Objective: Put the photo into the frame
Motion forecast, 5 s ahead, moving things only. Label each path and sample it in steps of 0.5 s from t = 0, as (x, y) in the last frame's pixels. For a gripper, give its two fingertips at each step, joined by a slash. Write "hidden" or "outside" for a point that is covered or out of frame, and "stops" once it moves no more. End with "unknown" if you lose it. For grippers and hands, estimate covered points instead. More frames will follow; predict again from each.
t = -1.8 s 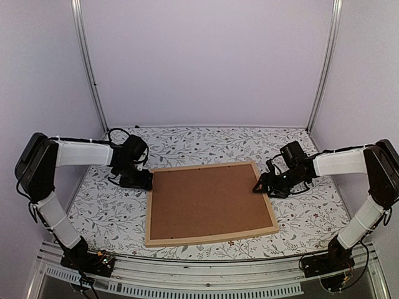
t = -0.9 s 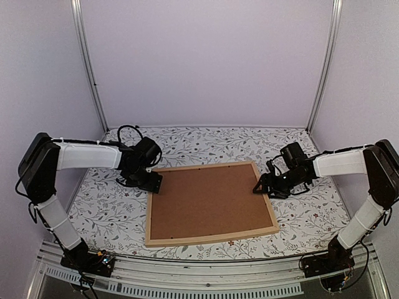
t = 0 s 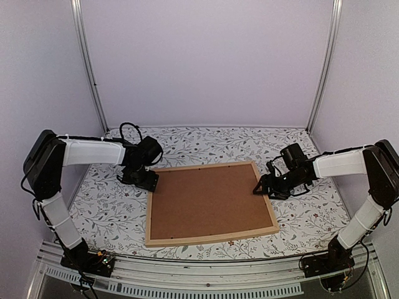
robot's left gripper: (133, 183)/(151, 188) (134, 183)/(153, 189) (135, 182)/(153, 189) (137, 183)/(155, 190) (139, 183)/(158, 191) (131, 195)/(152, 202) (126, 213)/(147, 219) (129, 214)/(150, 220) (128, 212)/(149, 218) (129, 212)/(150, 218) (131, 211)/(152, 220)

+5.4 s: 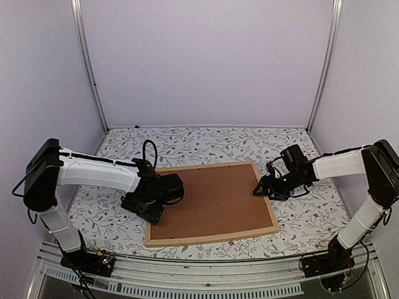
robot's left gripper: (132, 210)/(152, 221) (133, 209)/(152, 221) (132, 210)/(152, 221) (154, 214)/(176, 218) (142, 199)/(163, 200) (137, 198)/(155, 197) (148, 200)/(164, 198) (150, 199)/(166, 198) (150, 199)/(166, 198) (153, 198)/(169, 197) (153, 197)/(170, 198)
robot's right gripper: (253, 193)/(266, 197) (253, 193)/(266, 198) (253, 193)/(266, 198) (253, 193)/(266, 197) (254, 188)/(268, 192) (259, 159)/(275, 161) (261, 173)/(277, 172) (259, 175)/(274, 173) (257, 175)/(272, 173) (250, 177)/(265, 173) (251, 180)/(266, 177)

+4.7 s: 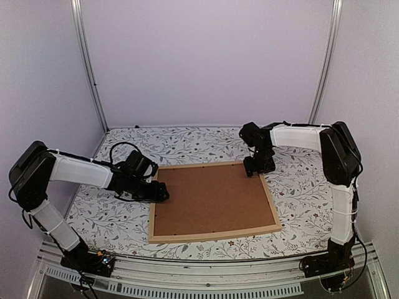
robot's left gripper: (153, 198)/(169, 197) (153, 197)/(170, 198) (152, 198)/(170, 198) (152, 198)/(170, 199) (152, 198)/(170, 199) (152, 198)/(171, 199) (152, 198)/(171, 199) (151, 197)/(170, 198) (146, 173)/(168, 175) (166, 175)/(185, 182) (195, 189)/(211, 207)
robot's right gripper: (249, 177)/(264, 173) (257, 183)/(272, 180) (270, 198)/(286, 195) (271, 201)/(287, 197) (271, 202)/(287, 199) (269, 202)/(285, 199) (261, 204)/(277, 200) (257, 198)/(273, 197) (263, 189)/(277, 191) (263, 191)/(269, 193) (265, 189)/(268, 190)

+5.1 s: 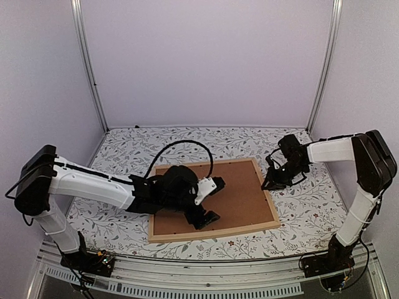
wooden picture frame with photo: (211, 199) (209, 196) (207, 193) (203, 194) (201, 194) (201, 194) (201, 194) (201, 193) (202, 191) stops
robot's left gripper: (206, 196)/(218, 217) (226, 209)/(231, 234) (226, 207)/(228, 234) (222, 206)/(224, 227) (218, 206)/(222, 228) (213, 204)/(219, 227) (212, 205)/(219, 229) (215, 204)/(221, 229) (218, 203)/(222, 224) (218, 206)/(221, 221) (214, 208)/(215, 220)
robot's right gripper: (263, 188)/(266, 188) (262, 183)/(265, 184) (260, 174)/(263, 175) (257, 169)/(259, 170) (252, 179)/(260, 181) (250, 184)/(257, 184) (253, 183)/(256, 183) (253, 180)/(256, 180) (254, 176)/(257, 176) (255, 176)/(258, 176) (258, 173)/(266, 173)

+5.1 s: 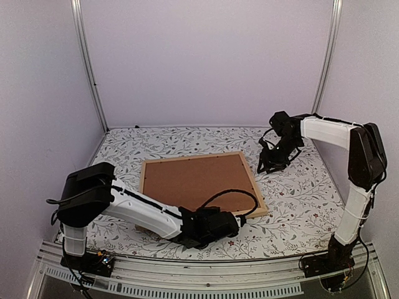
wooden picture frame with photo: (199, 189) (202, 166) (204, 144) (195, 118) (177, 107) (175, 140) (187, 169) (203, 184) (212, 194) (213, 200) (213, 200)
robot's left gripper: (214, 207)/(215, 220) (215, 191)/(216, 198) (221, 139)/(223, 147) (200, 94)/(205, 101) (157, 74)/(163, 75) (146, 107)/(149, 104) (162, 138)/(165, 134) (175, 153)/(177, 149) (176, 180)/(182, 171) (166, 185)/(178, 175) (131, 136)/(153, 132)
robot's right gripper: (259, 172)/(267, 172) (260, 151)/(276, 153) (272, 123)/(289, 127) (283, 115)/(300, 121) (281, 117)/(298, 122) (280, 121)/(295, 127) (277, 130)/(292, 136) (269, 150)/(283, 156) (261, 167)/(275, 173) (263, 166)/(278, 171) (274, 147)/(294, 149)

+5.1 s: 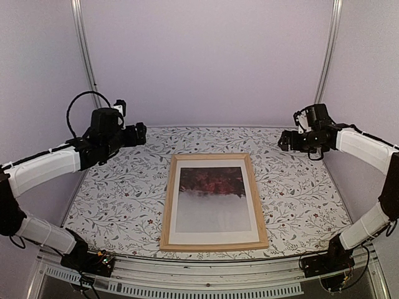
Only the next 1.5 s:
robot's left gripper: (122, 131)/(146, 129) (99, 131)/(124, 129) (93, 139)/(117, 136) (96, 139)/(119, 136)
robot's right gripper: (279, 144)/(299, 146) (293, 138)/(315, 141) (298, 140)/(320, 143) (298, 137)/(320, 140)

